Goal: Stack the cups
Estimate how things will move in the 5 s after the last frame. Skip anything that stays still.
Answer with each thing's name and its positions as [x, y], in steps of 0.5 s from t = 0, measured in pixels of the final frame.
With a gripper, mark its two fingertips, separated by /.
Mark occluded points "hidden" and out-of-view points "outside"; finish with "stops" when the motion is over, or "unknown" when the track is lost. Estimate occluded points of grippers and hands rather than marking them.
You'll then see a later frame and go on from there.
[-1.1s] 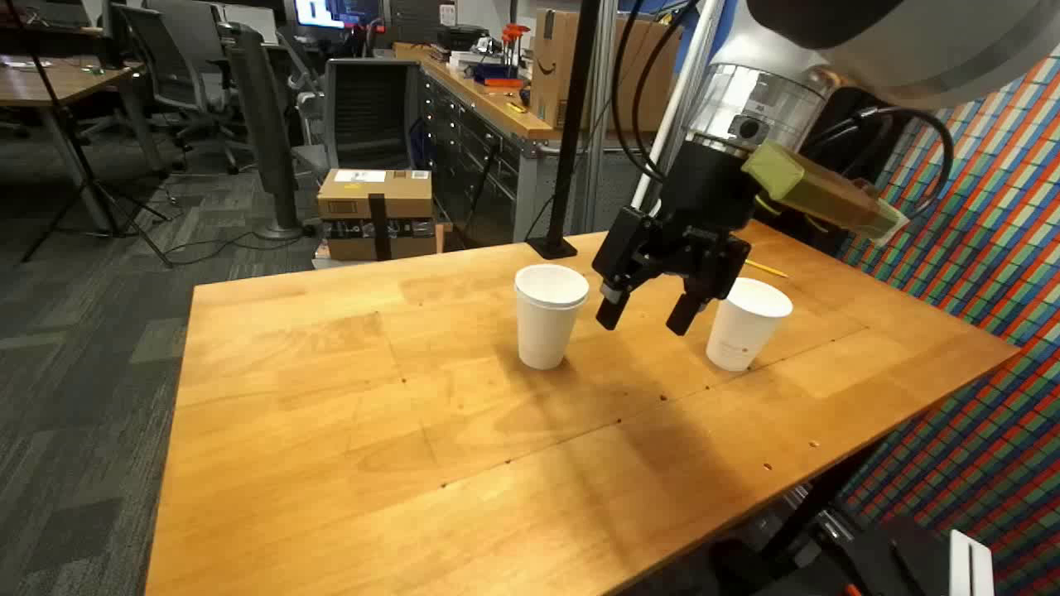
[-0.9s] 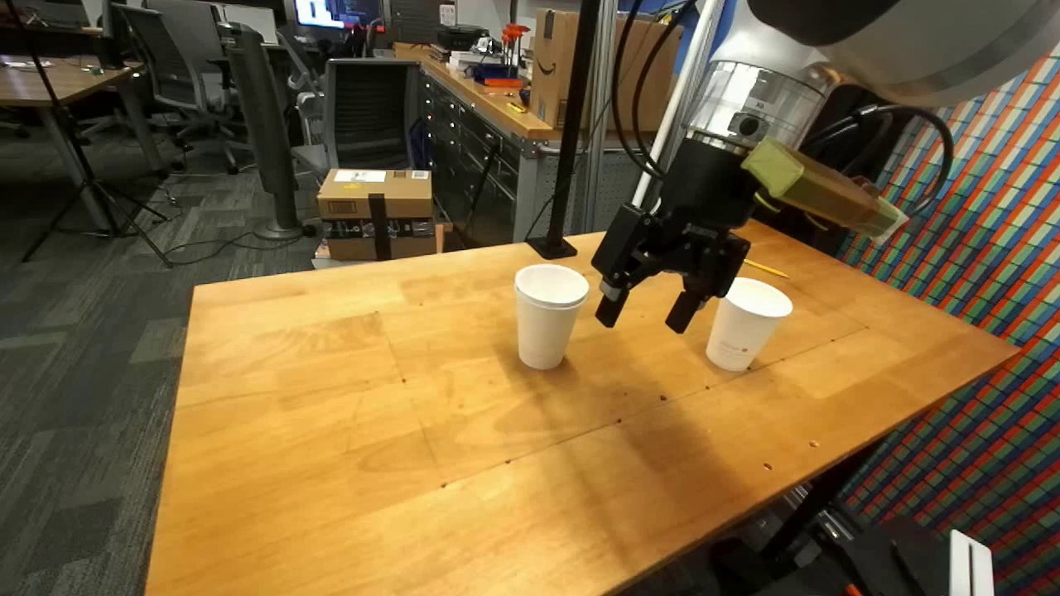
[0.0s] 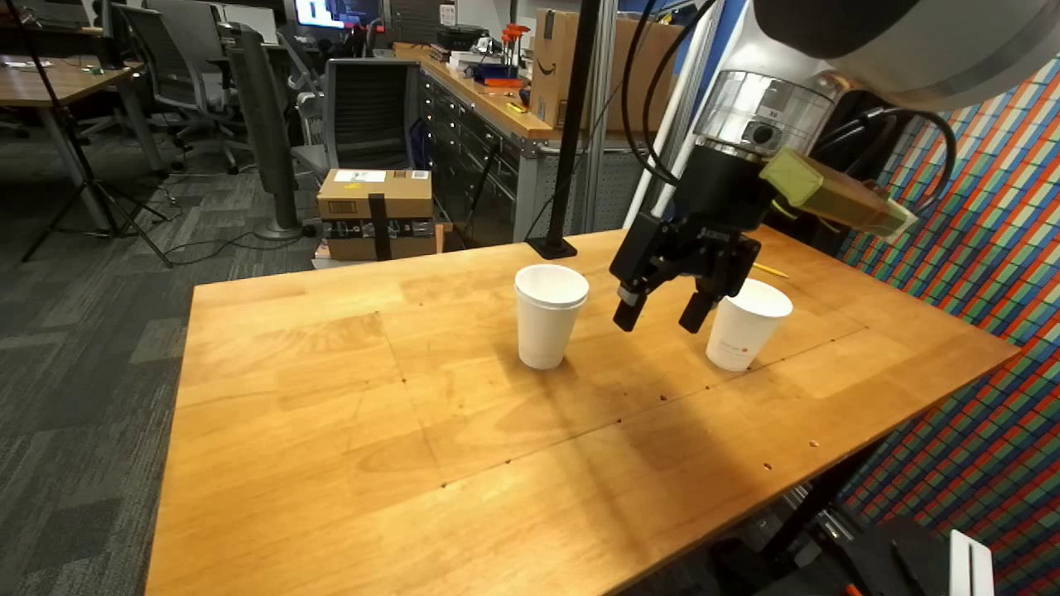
white paper cup: [747, 324] [747, 324] [747, 324] [747, 324] [744, 325] [741, 327] [737, 328] [732, 330] [725, 332] [718, 320] [697, 252]
gripper: [685, 328]/[625, 328] [735, 301]/[691, 312] [763, 264]/[734, 281] [757, 260]/[740, 282] [760, 278]/[750, 302] [747, 315]/[741, 339] [721, 345]/[716, 369] [715, 360]/[712, 371] [713, 362]/[713, 362] [709, 343]/[709, 343] [687, 268]/[687, 268]

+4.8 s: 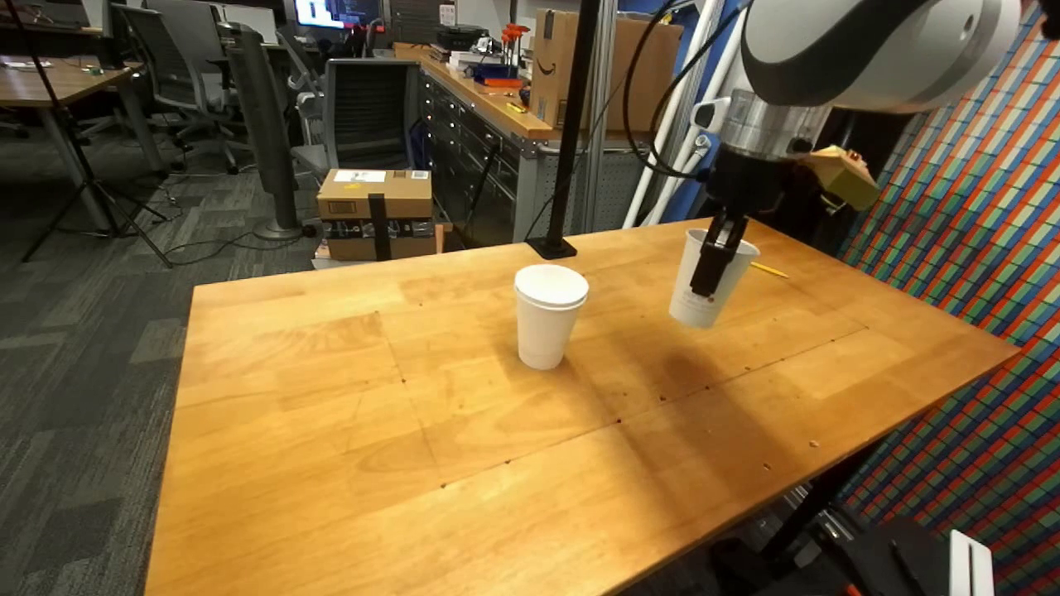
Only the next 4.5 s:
white paper cup: [712, 278] [673, 213] [618, 189] [585, 207] [553, 226] [559, 233] [567, 243] [553, 303] stops
gripper: [699, 300]/[699, 300] [661, 235]/[661, 235] [603, 214]/[603, 214] [550, 235]/[550, 235] [535, 254]/[535, 254] [545, 255]/[545, 255] [556, 266]/[556, 266] [562, 275]/[559, 280] [568, 265]/[556, 295] [576, 256]/[559, 293]

